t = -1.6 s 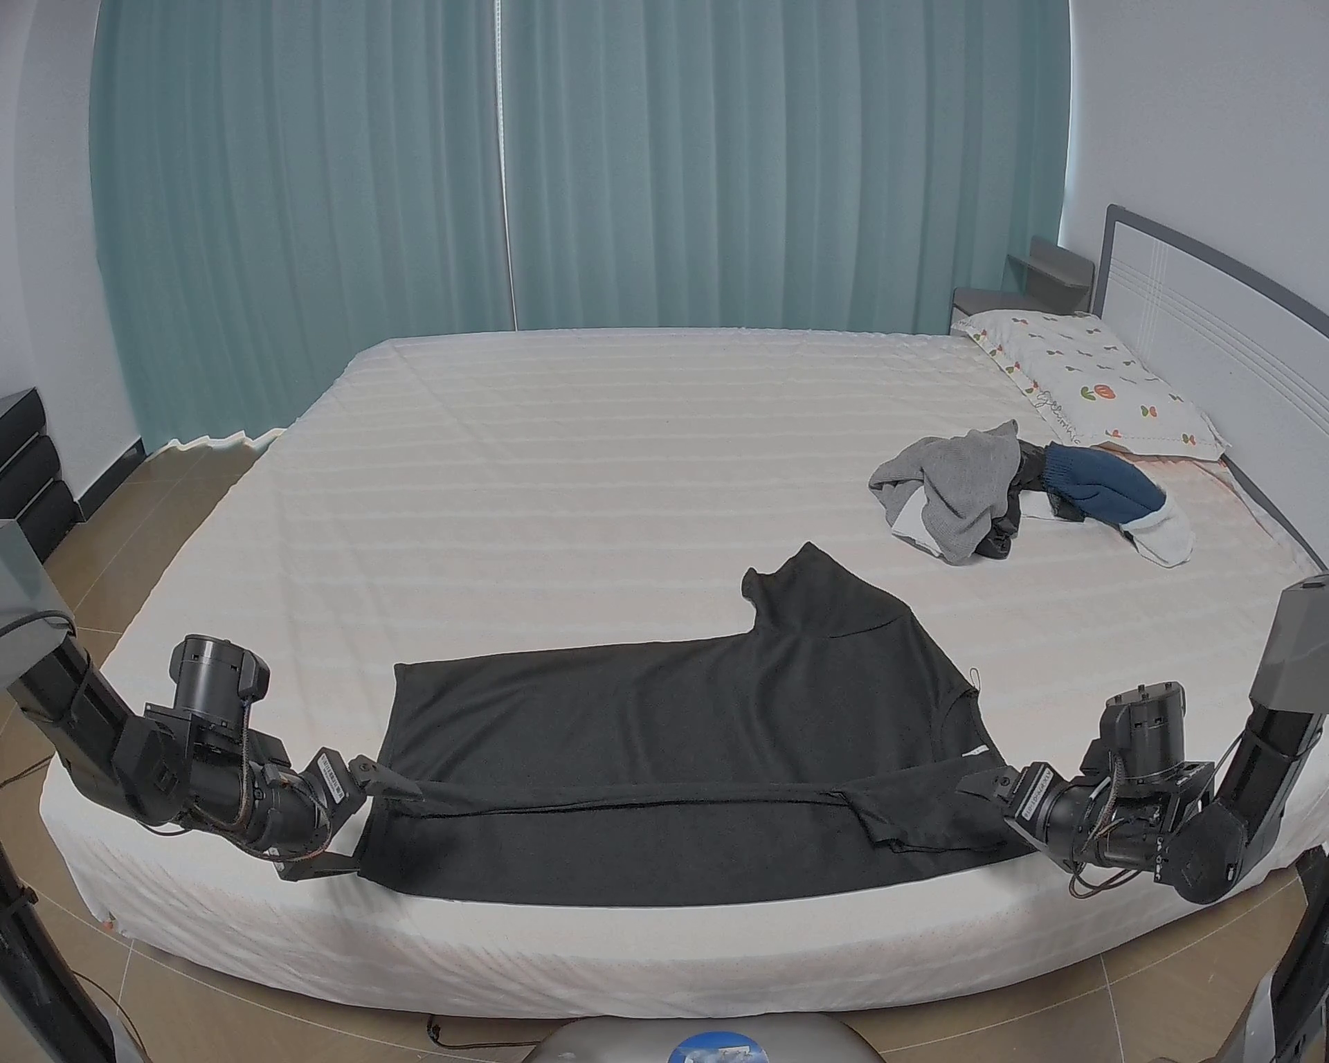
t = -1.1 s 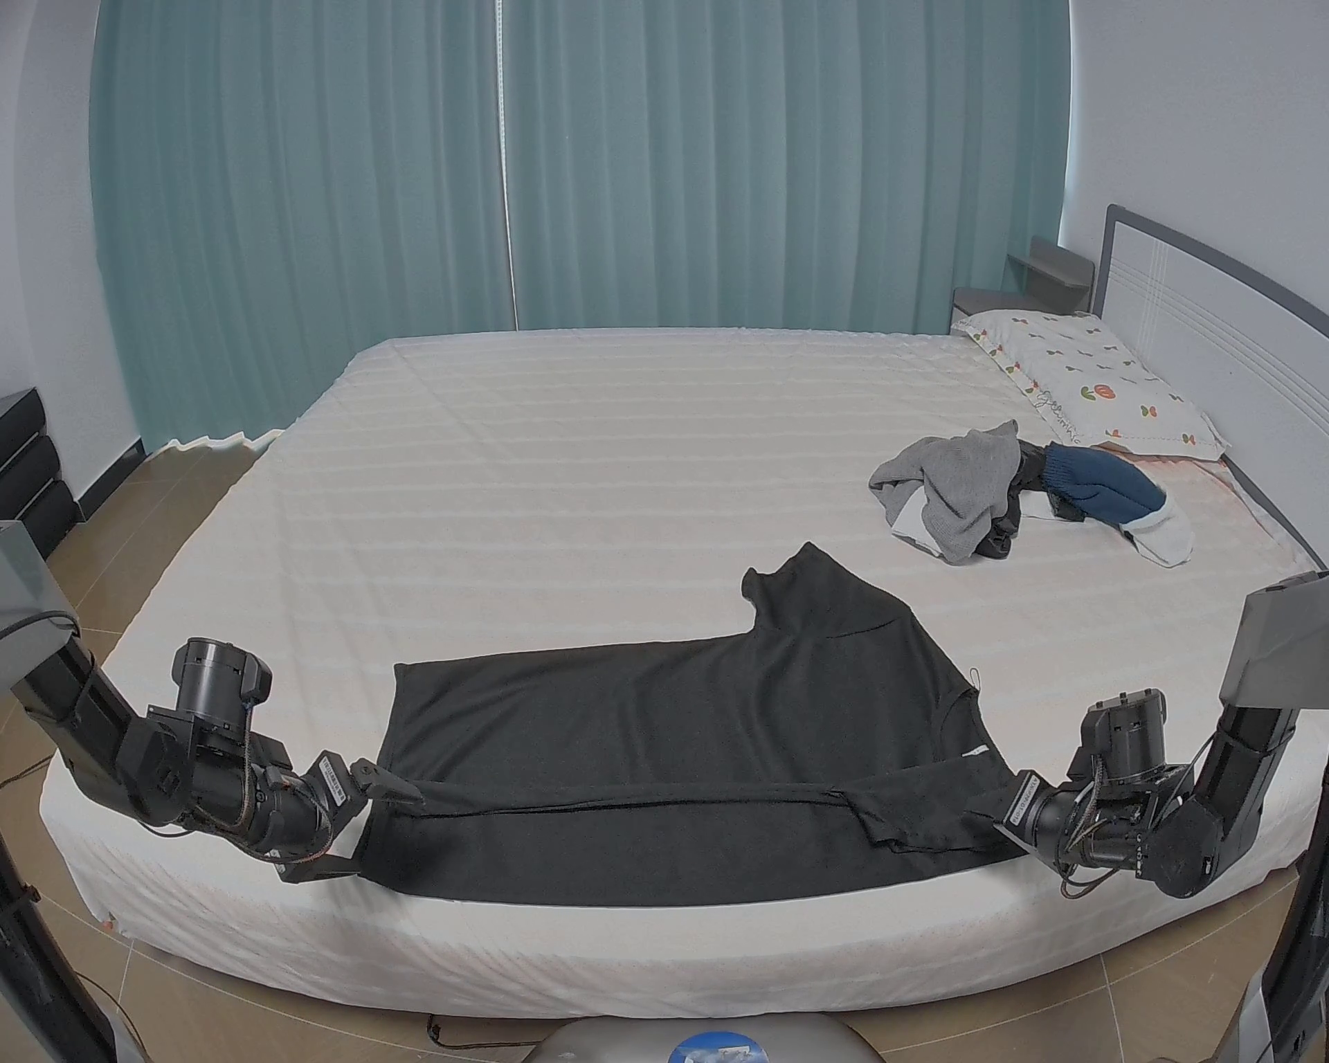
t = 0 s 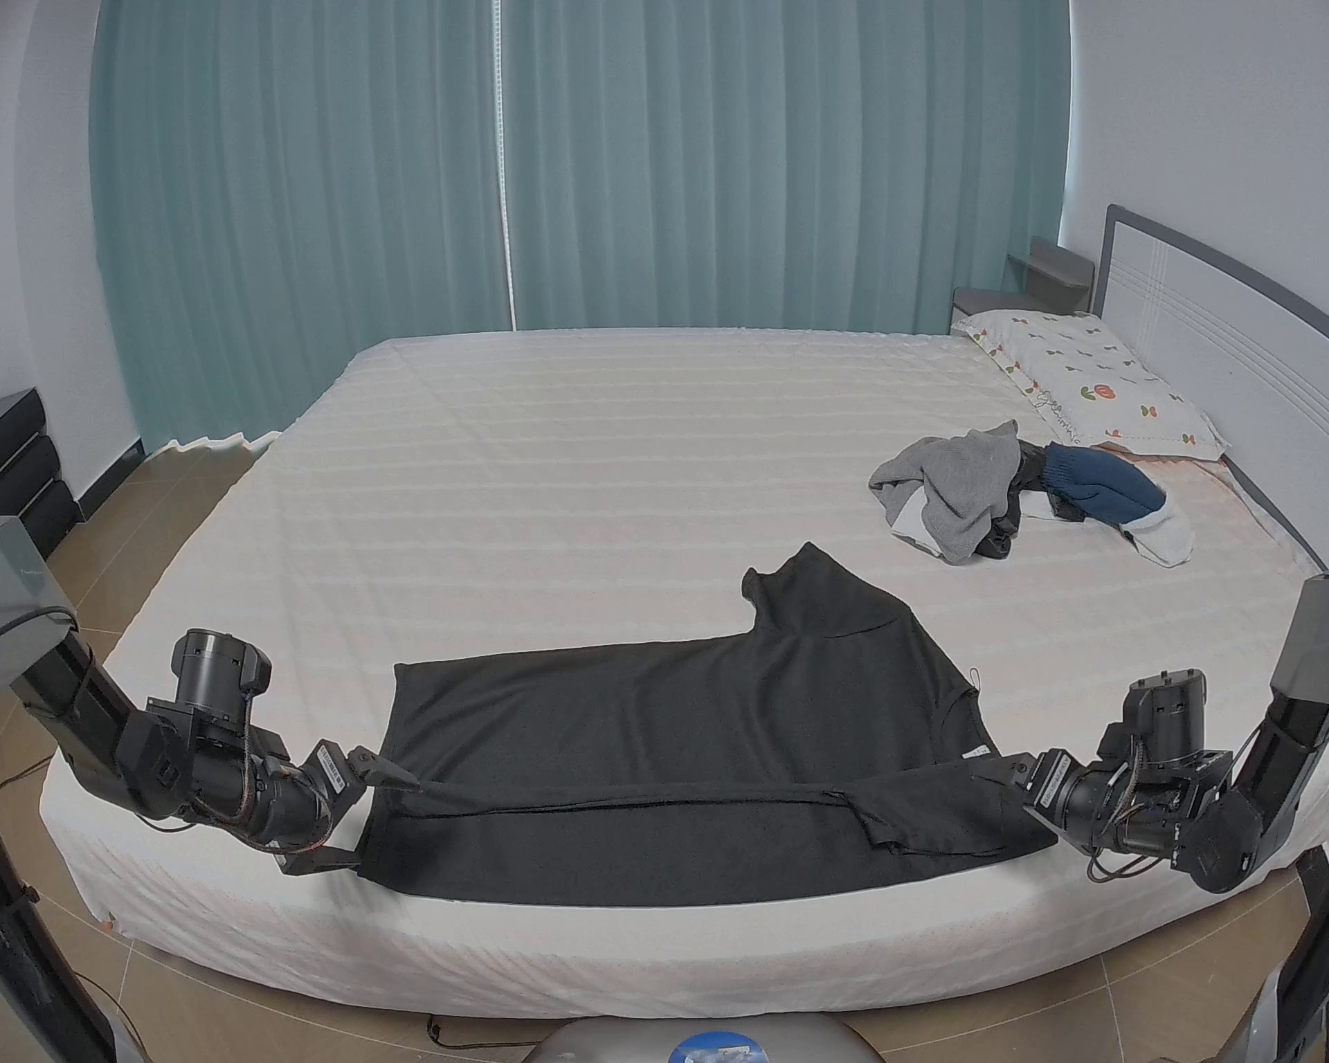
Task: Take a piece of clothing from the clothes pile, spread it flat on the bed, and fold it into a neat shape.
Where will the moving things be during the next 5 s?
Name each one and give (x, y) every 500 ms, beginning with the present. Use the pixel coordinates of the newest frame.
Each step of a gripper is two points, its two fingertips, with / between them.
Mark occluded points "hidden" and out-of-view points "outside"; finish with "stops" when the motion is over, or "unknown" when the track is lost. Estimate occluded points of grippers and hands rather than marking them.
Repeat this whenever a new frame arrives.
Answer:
black T-shirt: (721, 756) (707, 763) (694, 771) (693, 784) (694, 795) stops
robot's left gripper: (360, 856)/(416, 784) (364, 853)/(419, 780) (365, 839)/(416, 759) (377, 856)/(441, 786) (385, 843)/(450, 779) (355, 775)/(413, 705) (333, 794)/(398, 733) (356, 816)/(424, 759) (346, 808)/(416, 755) (371, 793)/(379, 788) (356, 793)/(360, 791)

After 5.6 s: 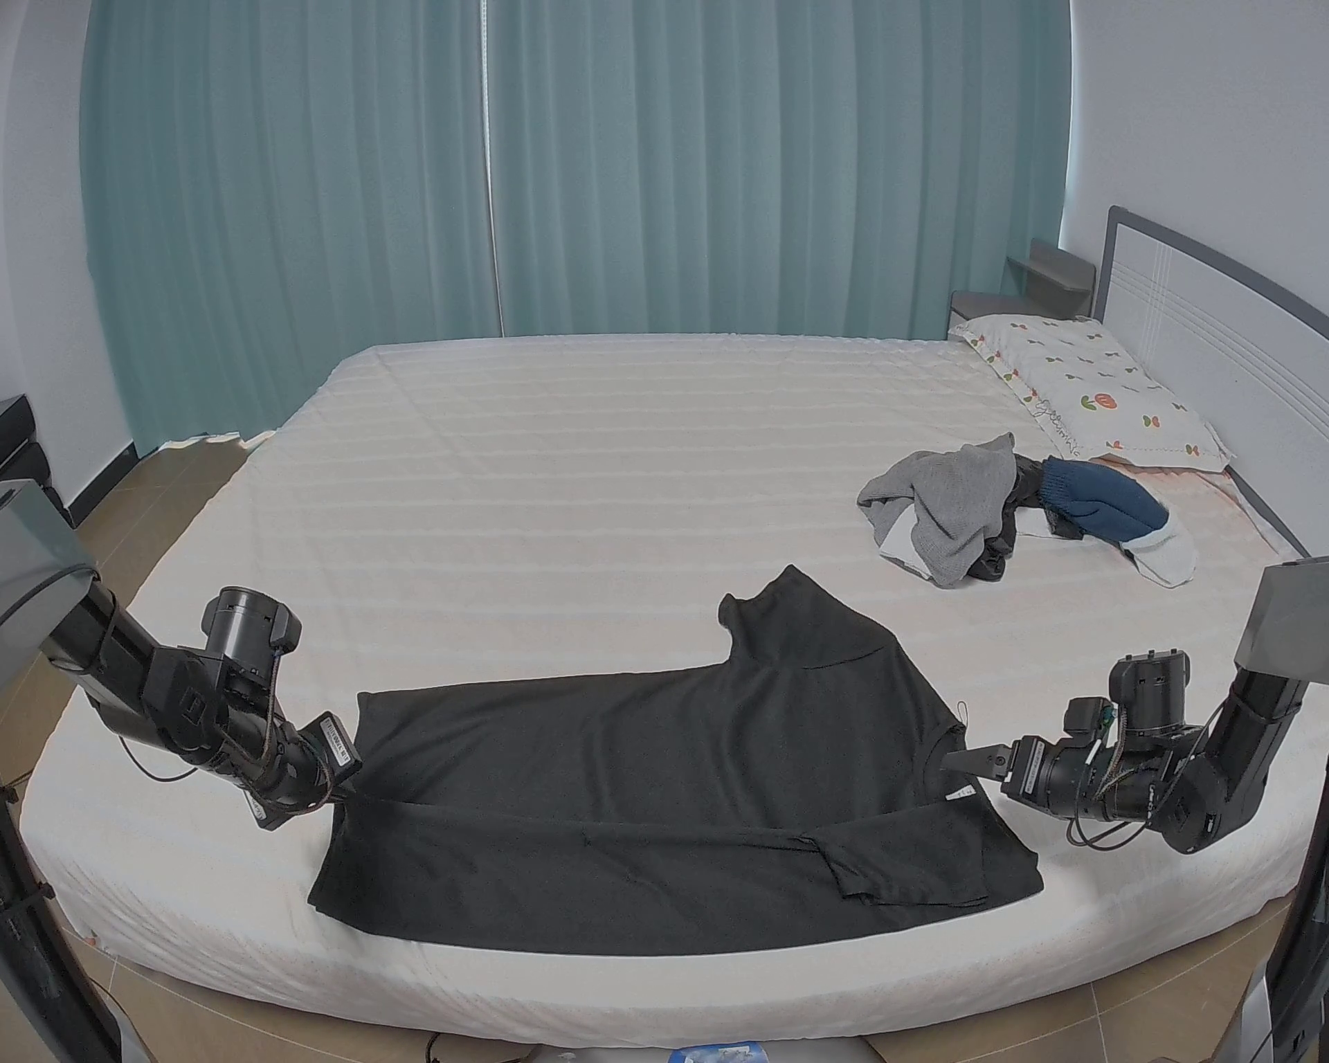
robot's left gripper: (345, 796)/(350, 793) (346, 795)/(351, 792) (347, 791)/(351, 788) (346, 793)/(351, 790) (347, 790)/(351, 787) (347, 790)/(351, 787) (346, 794)/(350, 791) (344, 794)/(348, 791) (341, 795)/(345, 792) (312, 813)/(317, 810) (286, 849)/(291, 846)
robot's right gripper: (944, 754)/(1000, 778) (928, 760)/(983, 779) (946, 773)/(967, 781) (967, 788)/(970, 789) (937, 762)/(986, 781) (943, 756)/(991, 771) (927, 767)/(976, 777) (934, 799)/(969, 805) (968, 786)/(972, 787) (994, 784)/(996, 785) (1023, 781)/(1025, 782)

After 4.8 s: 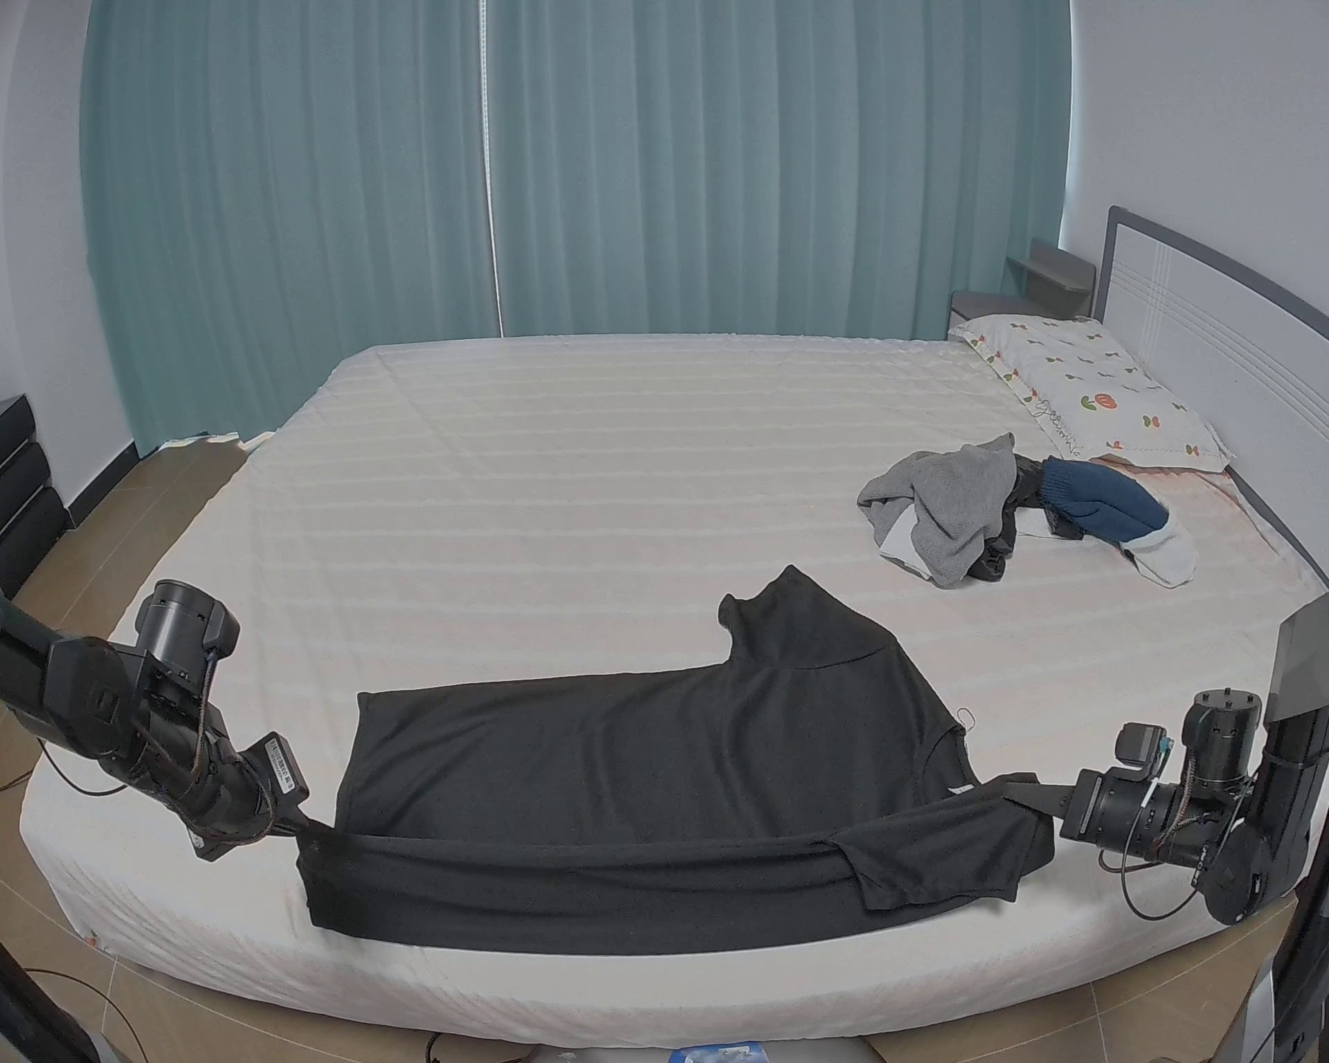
black T-shirt: (696, 793) (691, 798) (687, 804) (691, 801) (694, 798) (698, 795) (698, 795) (698, 795) (698, 795) (718, 795) (724, 800)
robot's left gripper: (297, 832)/(301, 829) (282, 877)/(287, 874) (275, 896)/(280, 894) (283, 874)/(289, 872) (297, 842)/(302, 839) (321, 837)/(326, 834) (338, 833)/(345, 830) (304, 855)/(384, 807) (283, 841)/(359, 785) (284, 833)/(357, 772) (314, 813)/(383, 743)
robot's right gripper: (1013, 781)/(1016, 782) (1029, 783)/(1032, 783) (1026, 820)/(1029, 820) (1031, 802)/(1034, 802) (1008, 766)/(1011, 767) (982, 768)/(986, 769) (967, 766)/(970, 767) (942, 744)/(989, 765) (964, 719)/(1002, 757) stops

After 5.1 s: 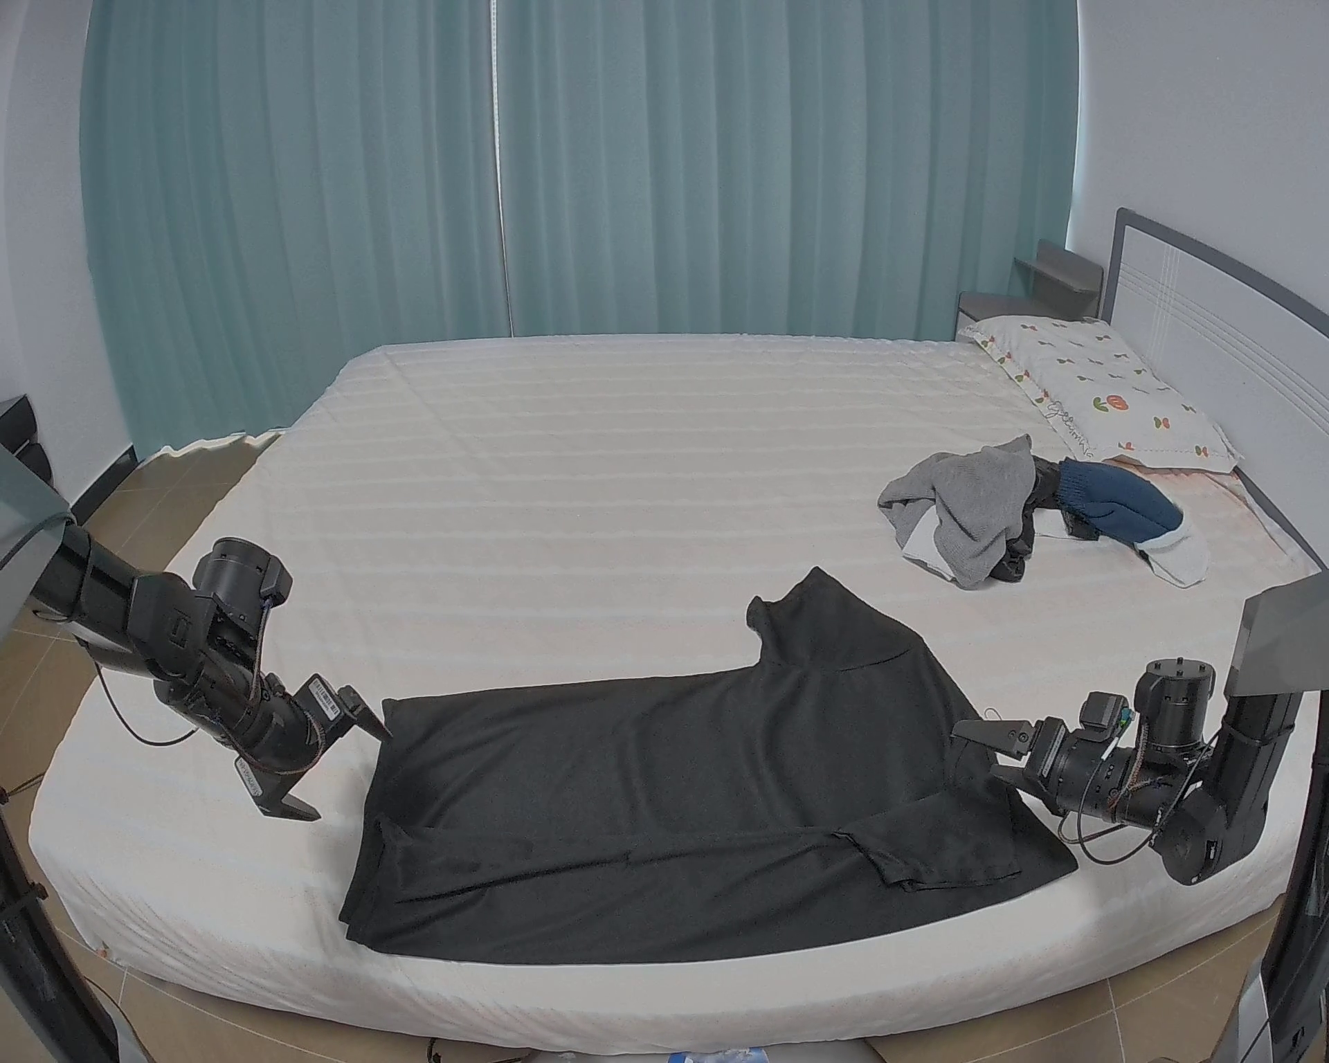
black T-shirt: (725, 801) (703, 803) (698, 806) (698, 806) (698, 806) (698, 805) (697, 805) (696, 804) (693, 801) (689, 797) (685, 794)
robot's left gripper: (317, 812)/(387, 741) (338, 769)/(402, 696) (368, 690)/(424, 633) (358, 714)/(410, 663) (369, 720)/(411, 680) (382, 698)/(385, 694) (372, 691)/(375, 687) (370, 695)/(373, 692) (372, 698)/(375, 694) (361, 681)/(364, 677) (344, 662)/(346, 659)
robot's right gripper: (960, 720)/(995, 761) (959, 723)/(994, 763) (951, 734)/(987, 773) (940, 730)/(978, 767) (939, 718)/(976, 754) (899, 670)/(946, 708) (877, 627)/(932, 661) (855, 610)/(911, 640) (884, 630)/(888, 632) (898, 601)/(901, 603) (903, 593)/(906, 595)

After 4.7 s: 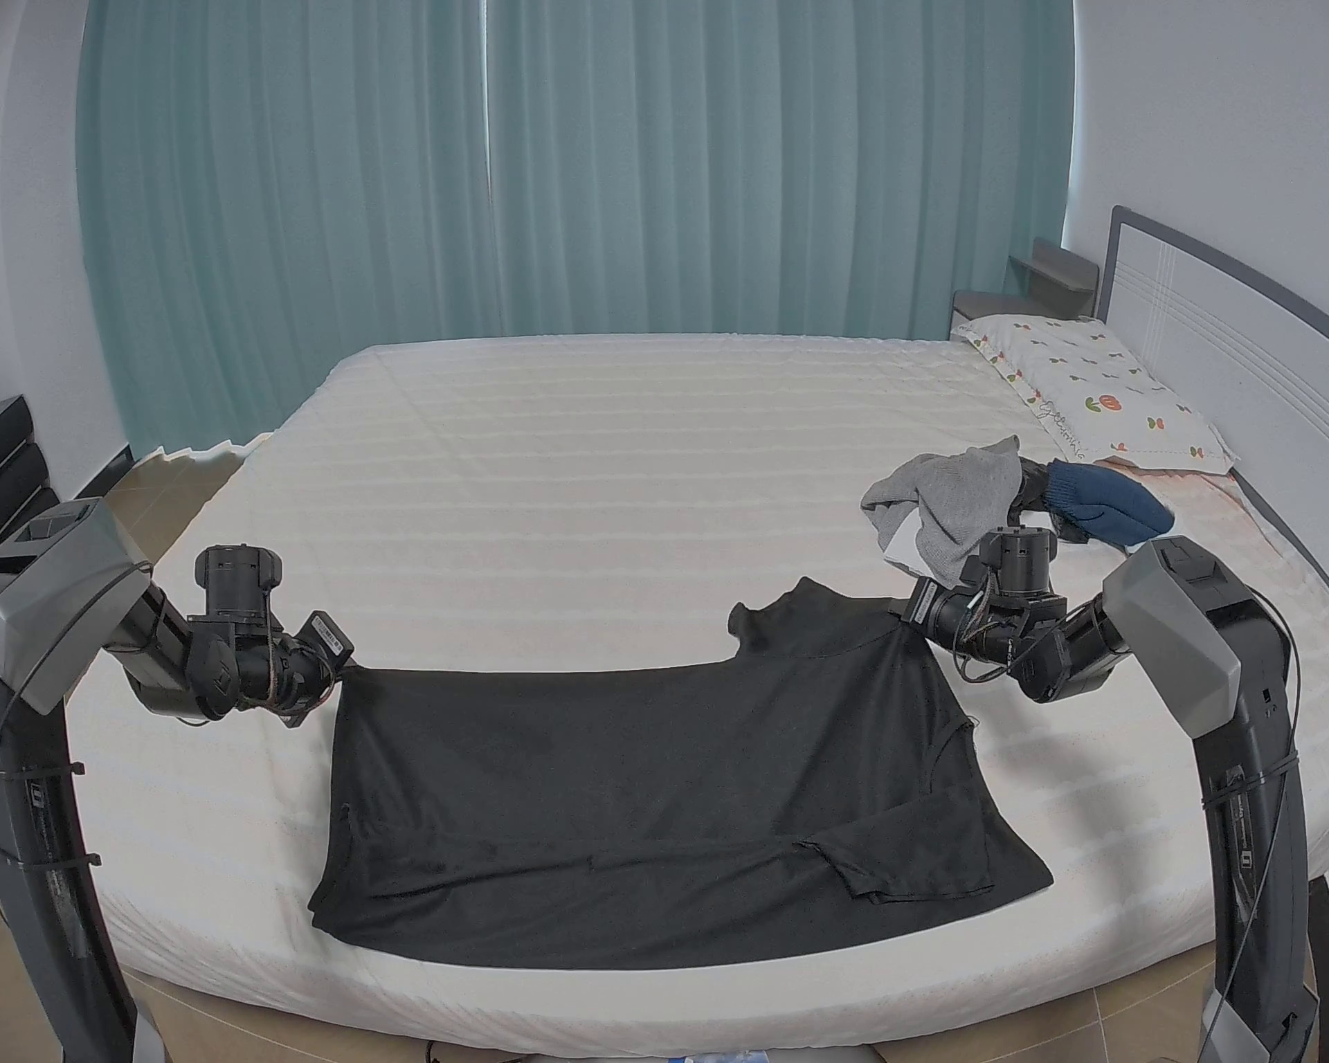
black T-shirt: (687, 795) (683, 793) (683, 793) (683, 801) (687, 816) (697, 845) (702, 854) stops
robot's left gripper: (350, 667)/(353, 663) (339, 666)/(342, 662) (336, 667)/(339, 663) (333, 680)/(336, 677) (325, 713)/(329, 709) (318, 799)/(323, 796) (316, 850)/(321, 848) (313, 829)/(317, 826) (314, 860)/(326, 853) (289, 851)/(358, 803) (323, 819)/(377, 770)
robot's right gripper: (899, 598)/(902, 600) (904, 594)/(908, 596) (907, 601)/(910, 603) (921, 627)/(925, 629) (935, 664)/(938, 666) (956, 736)/(960, 738) (970, 765)/(973, 766) (976, 755)/(980, 755) (976, 786)/(982, 788) (955, 724)/(1010, 750) (948, 696)/(995, 739)

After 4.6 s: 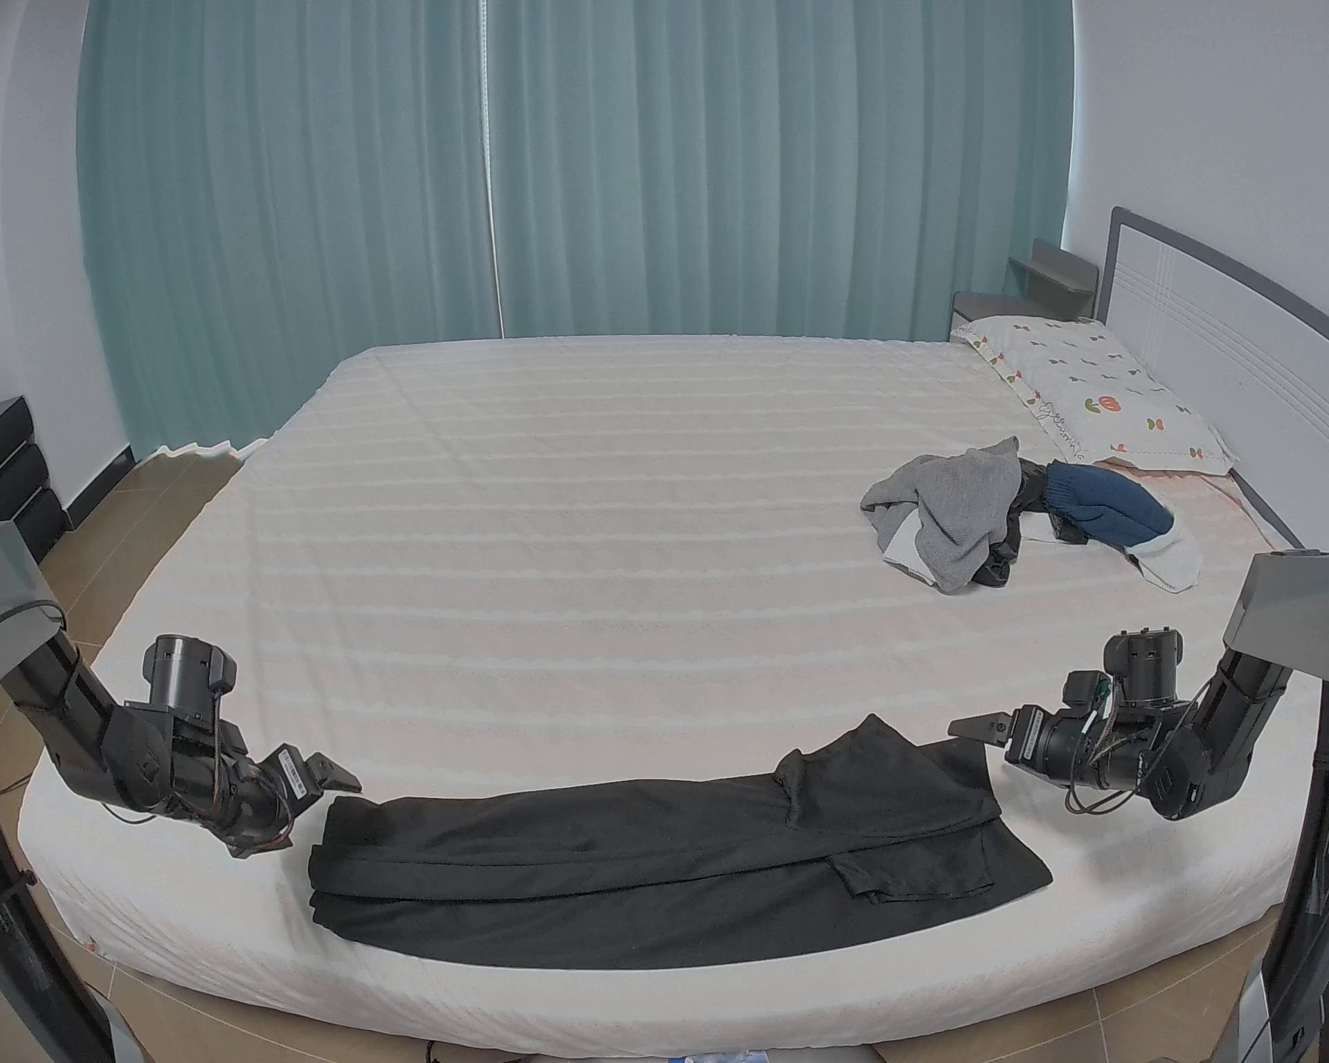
robot's left gripper: (292, 834)/(358, 780) (336, 809)/(368, 779) (342, 773)/(345, 769) (337, 766)/(339, 763) (337, 768)/(340, 764) (332, 765)/(335, 762) (329, 768)/(333, 762) (308, 813)/(355, 743) (310, 853)/(362, 786) (334, 820)/(338, 816) (319, 774)/(322, 770)
robot's right gripper: (955, 713)/(1009, 743) (948, 697)/(994, 741) (948, 692)/(992, 740) (941, 691)/(985, 742) (954, 724)/(958, 729) (973, 702)/(975, 705) (970, 699)/(973, 703) (960, 673)/(998, 728) (966, 679)/(1008, 738) (966, 697)/(1011, 756) (933, 728)/(982, 797)

